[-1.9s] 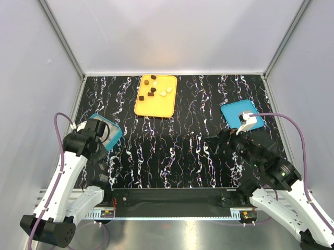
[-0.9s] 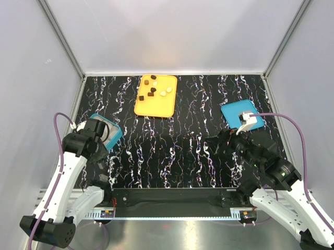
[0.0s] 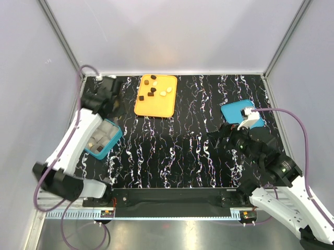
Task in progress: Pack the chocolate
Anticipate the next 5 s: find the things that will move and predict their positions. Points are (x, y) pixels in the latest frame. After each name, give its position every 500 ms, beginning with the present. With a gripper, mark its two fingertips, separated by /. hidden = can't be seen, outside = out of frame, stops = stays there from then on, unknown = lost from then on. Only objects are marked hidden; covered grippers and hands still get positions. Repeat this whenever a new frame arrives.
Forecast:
metal tongs: (117, 110) (139, 105) (140, 105) (142, 107) (142, 109) (142, 108) (134, 113) (110, 132) (102, 146) (102, 151) (104, 151)
robot's left gripper: (117, 114)/(123, 112) (135, 107)/(141, 107) (136, 107)/(142, 107) (137, 112)/(143, 112) (137, 114)/(144, 114) (139, 112)/(144, 112) (135, 107)/(140, 107) (107, 130)/(112, 129) (100, 146)/(105, 144) (100, 151)/(105, 150) (102, 152)/(107, 151)
robot's right gripper: (208, 133)/(225, 131) (209, 128)/(226, 128) (212, 127)/(230, 127) (213, 126)/(231, 127) (213, 126)/(231, 127) (214, 126)/(232, 127) (216, 128)/(234, 128) stops

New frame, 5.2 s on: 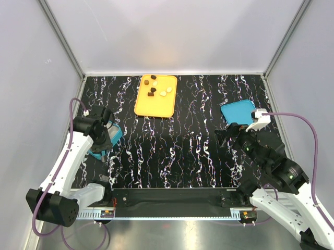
metal tongs: (104, 151) (104, 148) (107, 132) (132, 105) (146, 102) (148, 105) (148, 105) (146, 105) (131, 107) (114, 133) (110, 144)
robot's left gripper: (102, 152)/(107, 151) (101, 153)/(108, 151) (102, 133)/(109, 130) (133, 105)/(140, 104) (142, 105)/(151, 105) (144, 107)/(152, 107) (145, 107)/(151, 108) (145, 107)/(150, 108) (128, 108)/(134, 108) (107, 139)/(113, 138) (105, 147)/(111, 146)

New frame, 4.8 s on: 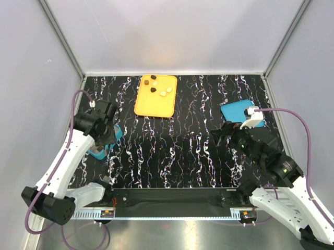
metal tongs: (110, 144) (111, 144) (112, 133) (113, 123) (114, 112) (140, 103) (157, 101) (158, 102) (157, 102) (139, 102) (113, 120)
robot's left gripper: (106, 144)/(112, 143) (106, 145)/(112, 144) (108, 143)/(114, 142) (108, 144)/(116, 142) (109, 118)/(118, 116) (138, 103)/(145, 103) (153, 104)/(159, 105) (154, 104)/(161, 106) (155, 105)/(159, 106) (141, 96)/(146, 96) (105, 124)/(111, 123)

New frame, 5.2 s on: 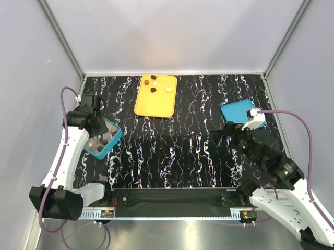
metal tongs: (101, 132) (97, 137) (97, 141) (97, 142) (97, 141) (110, 107) (143, 95) (149, 99) (149, 99) (148, 100) (142, 103)
robot's left gripper: (98, 134)/(104, 132) (94, 141)/(99, 138) (95, 144)/(100, 141) (95, 145)/(100, 142) (93, 144)/(100, 141) (107, 110)/(115, 107) (139, 97)/(148, 97) (143, 102)/(151, 103) (145, 101)/(151, 102) (145, 103)/(150, 104) (140, 104)/(146, 105)

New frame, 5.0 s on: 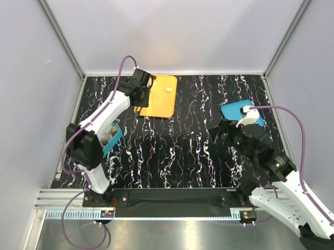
metal tongs: (141, 103) (118, 115) (103, 132) (103, 135) (104, 134) (108, 123) (138, 102) (159, 101) (165, 98) (164, 102) (161, 102)
robot's left gripper: (140, 104)/(145, 105) (110, 118)/(116, 117) (101, 134)/(107, 133) (100, 139)/(107, 137) (100, 138)/(108, 136) (100, 123)/(109, 120) (136, 104)/(145, 104) (154, 105)/(163, 107) (159, 99)/(167, 101) (160, 103)/(166, 104) (159, 104)/(164, 105)

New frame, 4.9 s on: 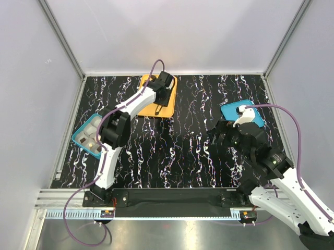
metal tongs: (163, 103) (147, 97) (118, 102) (100, 121) (91, 135) (91, 136) (91, 139) (91, 137) (93, 123) (117, 99) (139, 90)
robot's left gripper: (160, 104)/(164, 105) (154, 101)/(159, 102) (116, 101)/(122, 100) (89, 129)/(94, 126) (88, 136)/(93, 134) (88, 137)/(93, 134) (89, 142)/(94, 139) (88, 142)/(95, 139) (85, 132)/(93, 128) (119, 97)/(127, 96) (139, 92)/(145, 92)
robot's right gripper: (209, 131)/(226, 132) (210, 131)/(227, 132) (213, 133)/(229, 133) (214, 134)/(231, 134) (215, 135)/(232, 134) (215, 135)/(232, 135) (215, 135)/(232, 135) (215, 135)/(232, 134) (214, 135)/(231, 135) (212, 135)/(229, 135) (208, 133)/(225, 133)

